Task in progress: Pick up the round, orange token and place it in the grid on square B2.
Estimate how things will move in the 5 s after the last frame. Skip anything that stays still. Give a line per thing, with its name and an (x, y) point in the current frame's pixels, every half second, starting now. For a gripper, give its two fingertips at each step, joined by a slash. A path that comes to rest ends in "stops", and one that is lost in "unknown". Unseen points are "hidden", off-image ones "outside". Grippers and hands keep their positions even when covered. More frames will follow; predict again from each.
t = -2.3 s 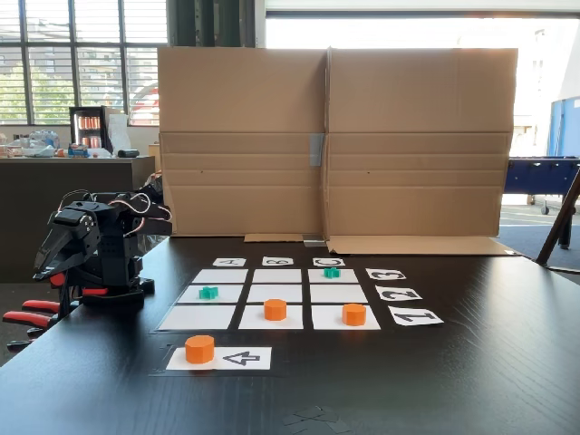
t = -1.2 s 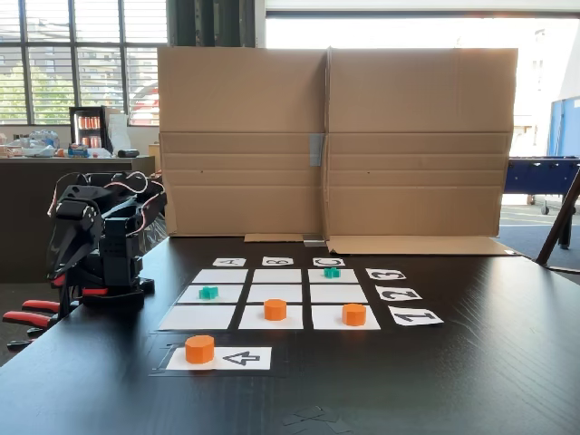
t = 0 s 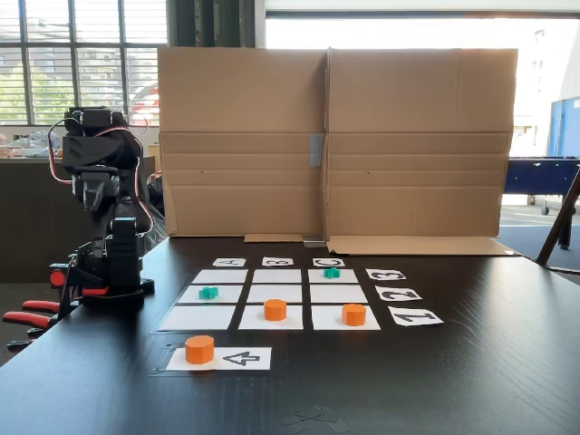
round orange token: (199, 349) (199, 349) (199, 349) (199, 349) (199, 349) (199, 349) (197, 348) (194, 349) (187, 305) (173, 242) (212, 231)
black robot gripper: (98, 232)/(93, 213) (122, 261)/(147, 244) (148, 297)/(193, 281) (171, 330)/(224, 316) (184, 340)/(243, 327) (188, 344)/(234, 344) (188, 346)/(214, 357) (188, 347)/(207, 360) (179, 304)/(200, 314) (163, 241)/(186, 245) (202, 233)/(224, 232)

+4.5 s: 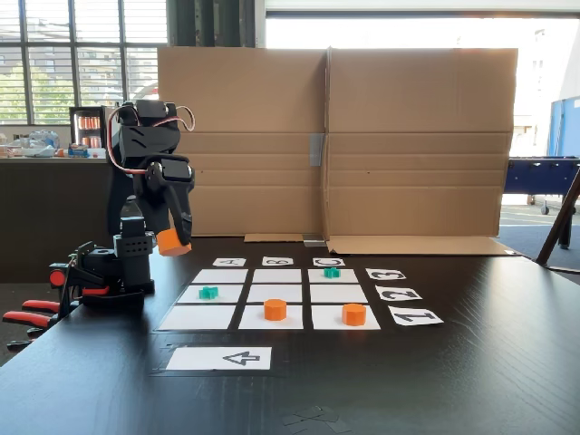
round orange token: (173, 242) (212, 231) (251, 220) (271, 225) (267, 254) (270, 277) (272, 286) stops
black robot gripper: (163, 241)/(186, 245) (202, 233)/(224, 232) (242, 226)/(263, 220) (262, 232)/(284, 225) (256, 260)/(280, 258) (258, 281)/(281, 283) (258, 288)/(296, 287) (251, 282)/(317, 267) (244, 235)/(271, 201) (154, 257)/(167, 237) (63, 278)/(63, 272)

